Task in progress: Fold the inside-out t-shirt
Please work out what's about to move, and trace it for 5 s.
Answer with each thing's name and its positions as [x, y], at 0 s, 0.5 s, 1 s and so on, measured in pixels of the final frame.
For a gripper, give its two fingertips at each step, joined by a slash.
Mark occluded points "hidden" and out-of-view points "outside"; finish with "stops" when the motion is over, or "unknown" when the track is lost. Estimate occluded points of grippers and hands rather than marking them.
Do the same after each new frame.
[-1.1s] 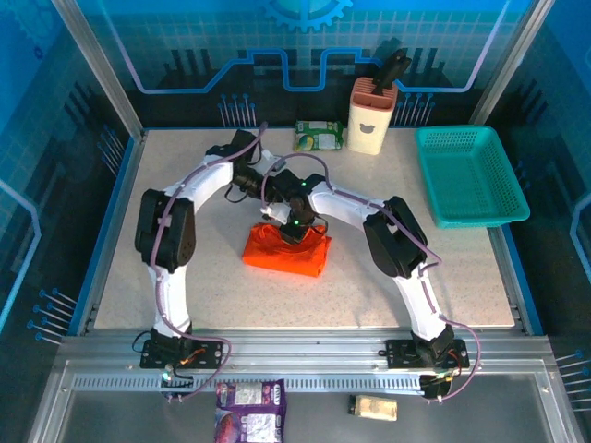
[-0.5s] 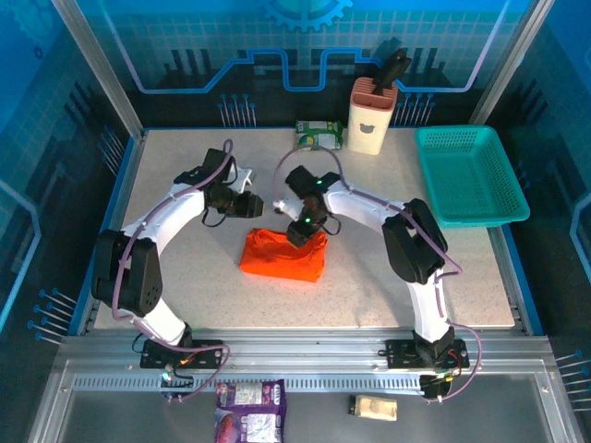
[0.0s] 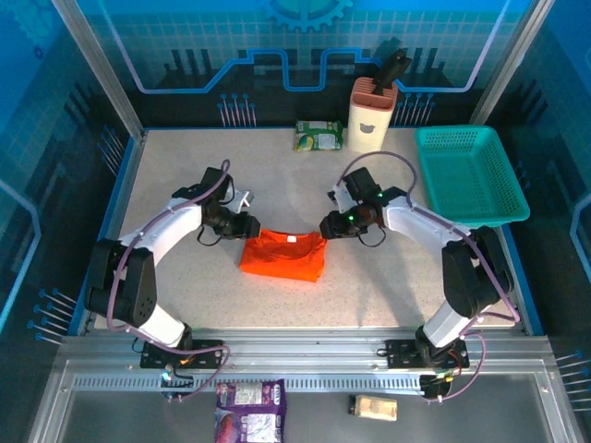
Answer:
orange t-shirt: [284, 255] [284, 255] [295, 249] [295, 251] [295, 252] [297, 248] [298, 244] [298, 243] [298, 243] [298, 243] [292, 239]
robot's left gripper: [251, 235]/[259, 235] [251, 245]/[258, 244] [253, 244]/[260, 242] [275, 259]/[276, 258] [269, 271]/[269, 271] [276, 242]/[276, 241] [272, 230]/[272, 230] [276, 226]/[276, 226] [269, 215]/[274, 214] [259, 238]/[268, 236] [263, 246]/[263, 246]
robot's right gripper: [322, 234]/[332, 234] [322, 239]/[323, 239] [329, 229]/[337, 231] [303, 251]/[311, 252] [311, 261]/[319, 263] [304, 247]/[312, 249] [309, 234]/[317, 237] [317, 223]/[324, 227] [320, 217]/[329, 221] [330, 230]/[342, 234] [332, 229]/[344, 233]

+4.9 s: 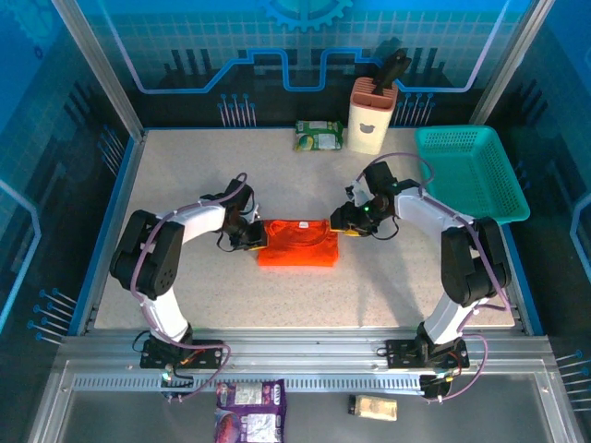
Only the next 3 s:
orange t-shirt: [298, 243] [265, 224] [209, 197] [182, 173] stops
robot's left gripper: [262, 246]/[265, 246] [232, 226]/[232, 226] [171, 194]/[171, 194] [150, 176]/[152, 176] [140, 183]/[157, 177] [166, 209]/[196, 200] [182, 210]/[210, 205]
robot's right gripper: [331, 229]/[343, 232] [338, 229]/[350, 232] [338, 225]/[350, 228] [339, 221]/[351, 225] [346, 211]/[370, 215] [380, 209]/[411, 211] [381, 208]/[410, 205]

